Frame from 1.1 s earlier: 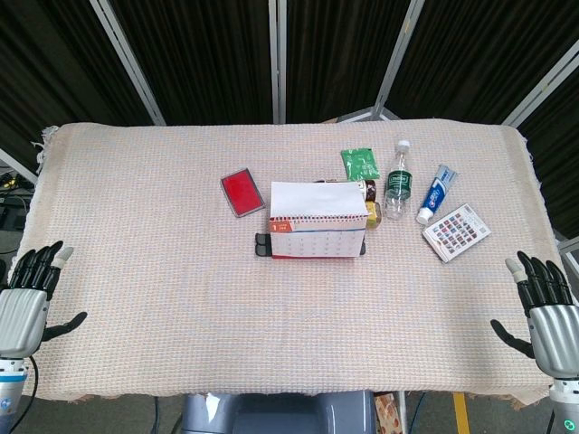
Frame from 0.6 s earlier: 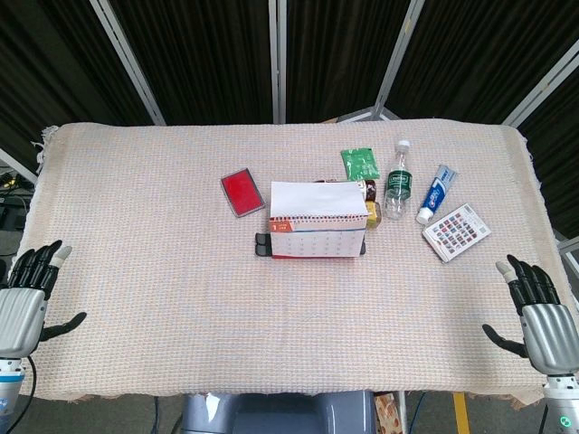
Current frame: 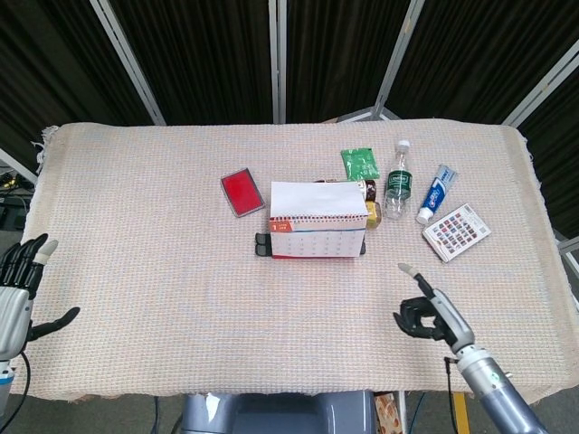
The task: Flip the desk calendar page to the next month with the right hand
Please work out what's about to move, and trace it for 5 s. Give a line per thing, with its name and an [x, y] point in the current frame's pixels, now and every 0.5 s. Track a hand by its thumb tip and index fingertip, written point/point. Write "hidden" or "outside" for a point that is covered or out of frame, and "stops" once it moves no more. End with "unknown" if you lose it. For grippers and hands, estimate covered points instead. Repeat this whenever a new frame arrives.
spiral-bound desk calendar: [318, 220] [318, 220] [318, 220] [318, 219] [316, 218] [316, 221] [315, 220] [315, 213] [316, 207] [316, 214] [316, 222]
right robot hand: [394, 314]/[399, 265] [365, 317]/[354, 260] [357, 314]/[345, 258] [360, 307]/[348, 254] [356, 303]/[347, 249] [350, 302]/[343, 244] [352, 280]/[353, 228] [351, 253]/[359, 203] [347, 234]/[358, 175] [357, 229]/[368, 166] [399, 264]/[405, 196]

